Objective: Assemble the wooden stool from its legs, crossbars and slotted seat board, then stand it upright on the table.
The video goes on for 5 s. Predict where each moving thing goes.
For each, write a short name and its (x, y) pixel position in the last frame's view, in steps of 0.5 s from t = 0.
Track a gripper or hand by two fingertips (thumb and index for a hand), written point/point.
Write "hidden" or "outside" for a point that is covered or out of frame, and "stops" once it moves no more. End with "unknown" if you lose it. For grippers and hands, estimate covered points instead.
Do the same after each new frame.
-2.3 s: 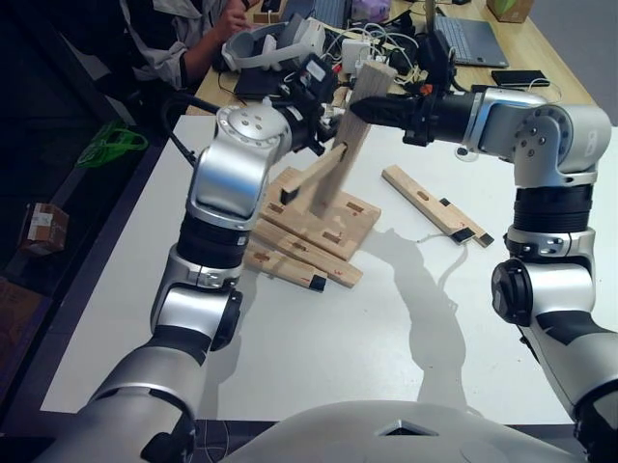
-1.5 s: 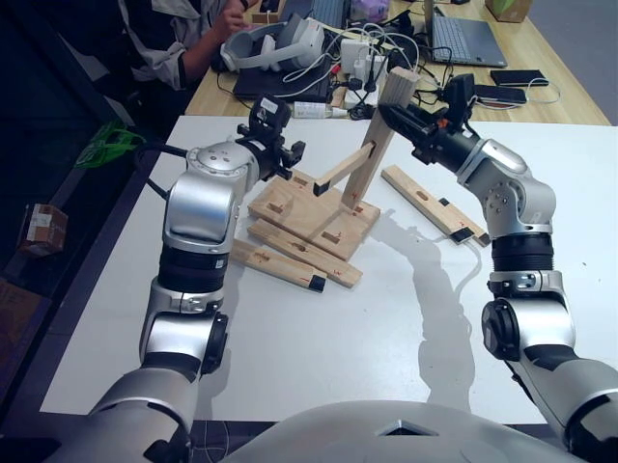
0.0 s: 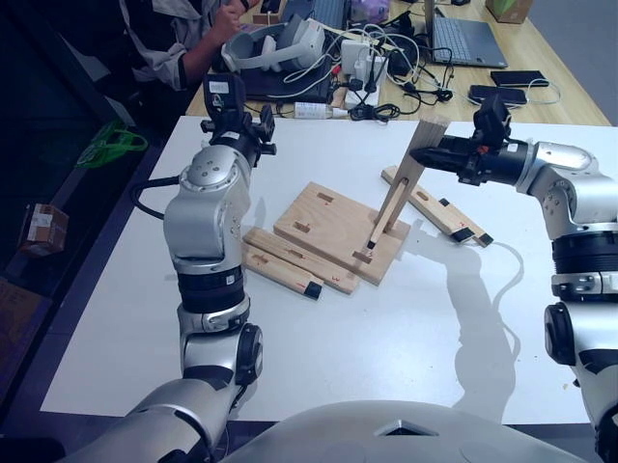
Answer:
wooden stool leg: (413, 173) (416, 174) (416, 175) (416, 175) (416, 175) (416, 175) (414, 171) (404, 154) stops
wooden crossbar with black ends: (387, 213) (388, 211) (386, 211) (385, 211) (385, 211) (385, 211) (385, 207) (386, 192) stops
wooden stool leg: (301, 260) (301, 260) (301, 260) (301, 260) (301, 260) (301, 260) (301, 260) (301, 260) (301, 261) (309, 264) (364, 276)
wooden leg with black-taped tip: (267, 265) (267, 265) (267, 265) (267, 265) (267, 265) (267, 265) (267, 265) (267, 265) (265, 267) (259, 275) (259, 275)
left gripper: (224, 106)/(267, 106) (227, 108)/(271, 109) (207, 102)/(250, 104) (207, 174)/(239, 182) (218, 196)/(248, 205) (223, 149)/(263, 154) (223, 135)/(267, 139) (224, 137)/(268, 141) (227, 137)/(270, 141) (226, 135)/(268, 139) (210, 125)/(254, 128)
right gripper: (409, 153)/(419, 145) outside outside (480, 251)/(486, 240) (443, 268)/(450, 256) (383, 296)/(391, 283) (352, 300)/(363, 285) (340, 293)/(355, 271) (331, 297)/(346, 273) (347, 292)/(359, 274) (410, 303)/(418, 282)

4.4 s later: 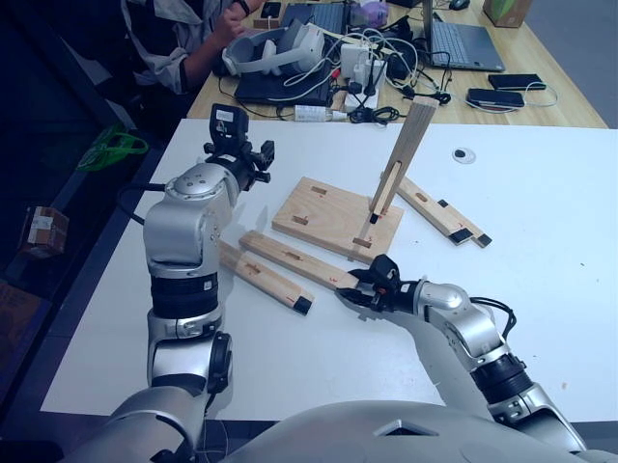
wooden stool leg: (298, 261) (353, 274) (379, 283) (380, 285) (406, 269) (497, 154) (573, 19) (483, 42) (452, 60) (395, 70) (348, 103)
left gripper: (229, 137)/(271, 141) (213, 127)/(257, 130) (209, 120)/(253, 124) (219, 120)/(264, 124) (216, 120)/(261, 124) (222, 77)/(265, 84) (238, 21)/(276, 34) outside outside outside outside
right gripper: (335, 290)/(348, 273) (397, 301)/(406, 281) (410, 308)/(417, 280) (399, 305)/(405, 278) (427, 289)/(435, 265) (509, 175)/(521, 156) (579, 38)/(576, 30) (532, 69)/(446, 83) (524, 141)/(430, 150) (472, 171)/(398, 172) (421, 194)/(401, 169)

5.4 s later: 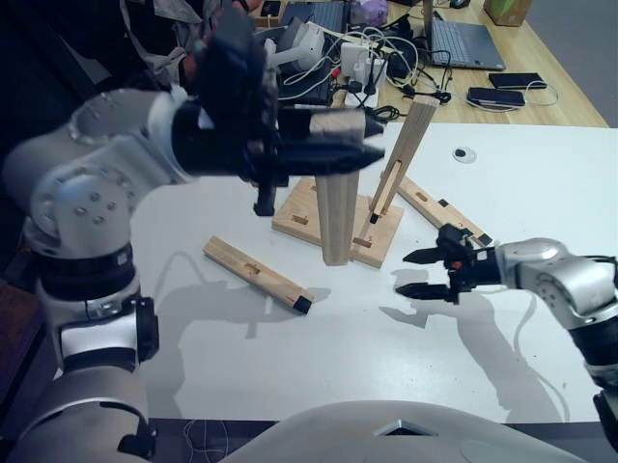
wooden crossbar with black ends: (386, 192) (386, 192) hidden (367, 192) stops
wooden stool leg: (337, 187) (345, 190) (364, 196) (365, 157) (367, 123) (370, 117) (370, 121) (402, 86) (452, 27) (459, 2) (437, 2)
left gripper: (383, 125)/(384, 153) (387, 141)/(389, 167) (408, 158)/(408, 186) (416, 91)/(415, 125) (419, 41)/(419, 75) (418, 39)/(422, 71) (417, 47)/(421, 79) (372, 17)/(385, 45) outside outside outside
right gripper: (394, 289)/(403, 258) (365, 301)/(380, 272) (354, 291)/(372, 268) (382, 257)/(389, 226) (386, 225)/(391, 190) (370, 211)/(377, 181) (368, 216)/(375, 192) (380, 183)/(392, 168) (472, 58)/(461, 54) (505, 0)/(475, 0) (483, 0)/(453, 7)

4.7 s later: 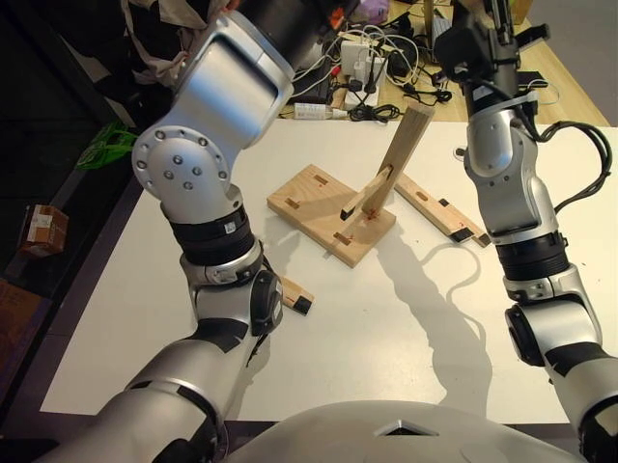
slotted wooden seat board: (332, 215) (332, 215) (332, 215) (332, 215) (332, 215) (338, 211) (351, 207) (356, 206) (356, 206) (354, 206) (360, 205)
wooden stool leg: (399, 159) (399, 159) (399, 159) (399, 159) (399, 159) (403, 166) (399, 185) (395, 195) stops
wooden crossbar with black ends: (367, 192) (367, 192) (367, 192) (367, 192) (367, 192) (365, 193) (353, 191) (347, 190) stops
wooden stool leg: (449, 2) (430, 2) (440, 1) hidden (209, 176) (232, 168) (261, 154) (265, 124) (278, 157) (284, 170) (299, 164)
left gripper: outside outside outside outside (169, 126)/(193, 130) (186, 121)/(208, 124) (214, 108)/(236, 111) (220, 79)/(242, 81) (242, 113)/(261, 115) (254, 125)/(272, 129) (277, 118)/(294, 124)
right gripper: (497, 0)/(463, 0) (473, 0)/(446, 12) (494, 0)/(457, 10) (499, 70)/(511, 61) (472, 136)/(519, 122) (443, 153)/(488, 144) (432, 158)/(475, 150) (431, 161)/(473, 152) (429, 168)/(469, 159) (428, 171)/(467, 161) (422, 172)/(462, 163)
hand on the left: outside outside outside (231, 20)/(238, 30) (209, 62)/(213, 73) (197, 92)/(198, 102) outside outside (191, 110)/(187, 125) (189, 110)/(183, 128) (190, 109)/(182, 130)
hand on the right: outside outside outside (222, 19)/(230, 27) (217, 49)/(216, 58) (213, 69)/(207, 80) (218, 60)/(212, 70) (228, 41)/(220, 53) (228, 38)/(217, 50) stops

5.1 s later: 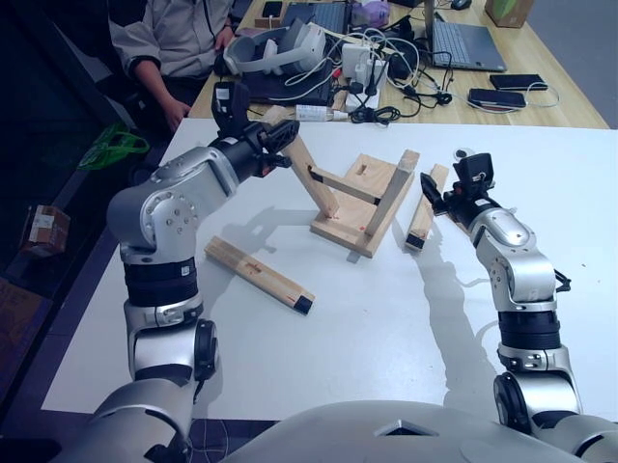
slotted wooden seat board: (362, 205) (363, 206) (373, 212) (382, 216) (381, 217) (363, 212) (366, 213) (371, 213) (377, 212) stops
wooden stool leg: (392, 192) (396, 190) (405, 200) (413, 208) (409, 207) (375, 203) (377, 203) (388, 204) (400, 204) (406, 204) (406, 204)
wooden crossbar with black ends: (345, 186) (350, 184) (358, 192) (365, 198) (363, 198) (336, 188) (338, 190) (347, 191) (356, 192) stops
wooden stool leg: (302, 162) (309, 163) (319, 167) (327, 172) (323, 170) (300, 152) (301, 154) (309, 158) (318, 163) stops
left gripper: (283, 117)/(299, 123) (295, 118)/(311, 123) (308, 137)/(327, 145) (320, 155)/(340, 166) (310, 146)/(331, 159) (273, 75)/(295, 81) (272, 62)/(299, 67) (305, 80)/(328, 87) (345, 106)/(363, 114) (351, 156)/(364, 166) (352, 173)/(366, 183)
right gripper: (421, 173)/(461, 163) (418, 174)/(458, 164) (418, 174)/(458, 164) (418, 175)/(458, 164) (418, 175)/(458, 164) (419, 172)/(458, 162) (423, 156)/(459, 152) (423, 163)/(456, 160) (422, 175)/(452, 173) (420, 181)/(449, 177) (416, 176)/(446, 175)
hand on the left: (190, 109)/(182, 130) (191, 112)/(182, 132) (190, 110)/(181, 130) (190, 109)/(181, 129) (191, 111)/(181, 131) (189, 108)/(181, 128) outside outside (154, 130)/(152, 145) (139, 88)/(131, 98) (157, 84)/(152, 95)
hand on the right: (228, 38)/(216, 49) (230, 41)/(218, 52) (228, 38)/(217, 49) (228, 36)/(216, 48) (229, 39)/(218, 50) (227, 36)/(215, 47) (225, 38)/(215, 50) (218, 42)/(209, 54) (210, 46)/(202, 59) (220, 43)/(213, 54) (228, 40)/(222, 49)

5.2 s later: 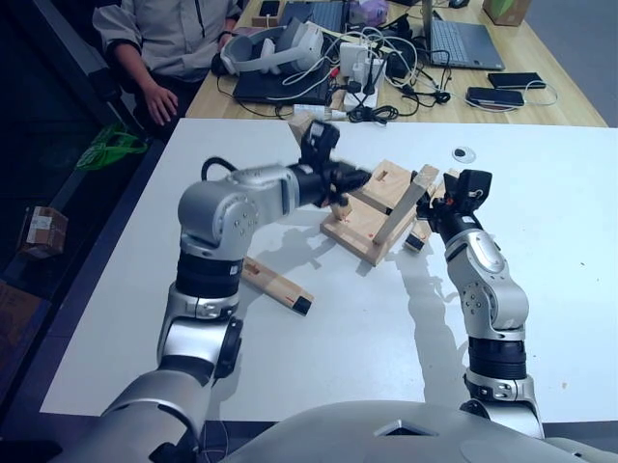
slotted wooden seat board: (380, 212) (380, 212) (380, 212) (380, 208) (380, 206) (389, 209) (398, 211) (426, 256) (466, 322) stops
wooden stool leg: (406, 204) (406, 204) (406, 204) (403, 199) (401, 197) (427, 199) (447, 201) (460, 272) (479, 379) stops
wooden crossbar with black ends: (360, 193) (360, 193) (360, 193) (360, 187) (358, 184) (379, 191) (396, 196) (414, 243) (440, 314) stops
wooden stool leg: (322, 165) (322, 165) (322, 165) (323, 158) (323, 155) (338, 165) (350, 173) (377, 205) (416, 254) stops
left gripper: (357, 167)/(372, 176) (253, 0)/(284, 2) (274, 124)/(292, 129) (319, 156)/(335, 167) (257, 161)/(273, 168) (276, 150)/(295, 155) (269, 131)/(291, 134) (269, 131)/(292, 135) (344, 152)/(364, 158) (340, 140)/(360, 146) (339, 137)/(359, 143)
right gripper: (413, 172)/(445, 173) (425, 183)/(459, 178) (431, 215)/(452, 201) (405, 211)/(426, 195) (402, 245)/(418, 226) (424, 234)/(451, 221) (461, 202)/(499, 196) (463, 164)/(505, 161) (423, 144)/(464, 142) stops
hand on the left: (177, 100)/(175, 114) outside (99, 69)/(77, 81) (167, 144)/(160, 156) (168, 144)/(162, 155) (167, 145)/(160, 157) (167, 145)/(160, 157) (166, 146)/(160, 158) (170, 140)/(163, 154) (171, 112)/(165, 129) (149, 76)/(143, 91)

